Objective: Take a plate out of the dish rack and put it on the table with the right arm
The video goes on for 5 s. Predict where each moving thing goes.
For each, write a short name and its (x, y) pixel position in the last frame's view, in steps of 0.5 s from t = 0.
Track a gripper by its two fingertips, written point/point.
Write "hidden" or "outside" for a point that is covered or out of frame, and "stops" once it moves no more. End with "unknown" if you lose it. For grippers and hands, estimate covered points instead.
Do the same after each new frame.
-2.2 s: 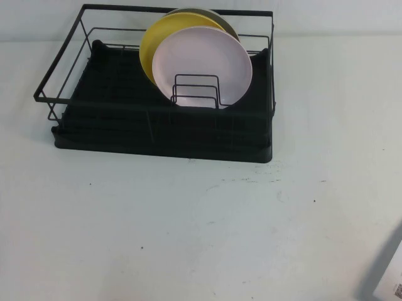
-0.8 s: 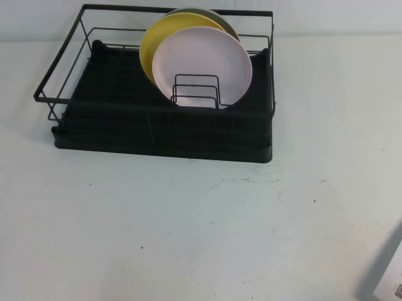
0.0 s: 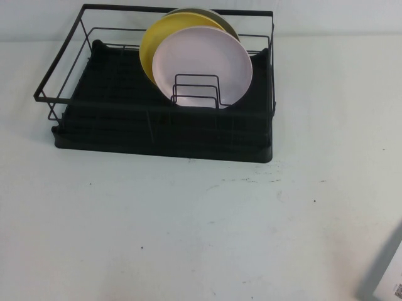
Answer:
pink plate: (202, 68) (202, 68) (202, 68) (202, 68) (202, 68) (202, 68) (202, 68) (203, 71) (203, 75) stops
robot's right gripper: outside outside (285, 84)/(285, 84) (243, 53)/(255, 44) (230, 47)/(243, 34) (231, 50)/(244, 37) (231, 55)/(244, 43) (232, 55)/(245, 43) (231, 55)/(245, 44) (229, 54)/(244, 44) (229, 63)/(243, 53)

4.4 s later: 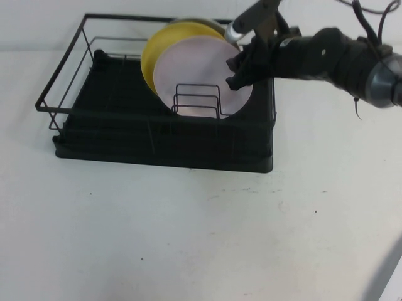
pink plate: (203, 77) (201, 77) (199, 76) (195, 60) (205, 51) (231, 55) (215, 131) (197, 193) (197, 201) stops
robot's right gripper: (230, 55)/(244, 44) (229, 58)/(243, 48) (234, 61)/(241, 55) (237, 47)/(238, 46) (248, 9)/(249, 8) (289, 11)/(290, 10) (274, 152)/(275, 152) (249, 189)/(250, 189) (245, 191)/(246, 191) (243, 187)/(261, 187) (282, 157)/(283, 157)

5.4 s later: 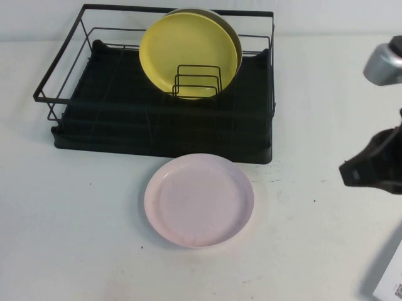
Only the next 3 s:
robot's right gripper: (343, 169)/(343, 169) (380, 205)/(380, 205) outside outside outside stops

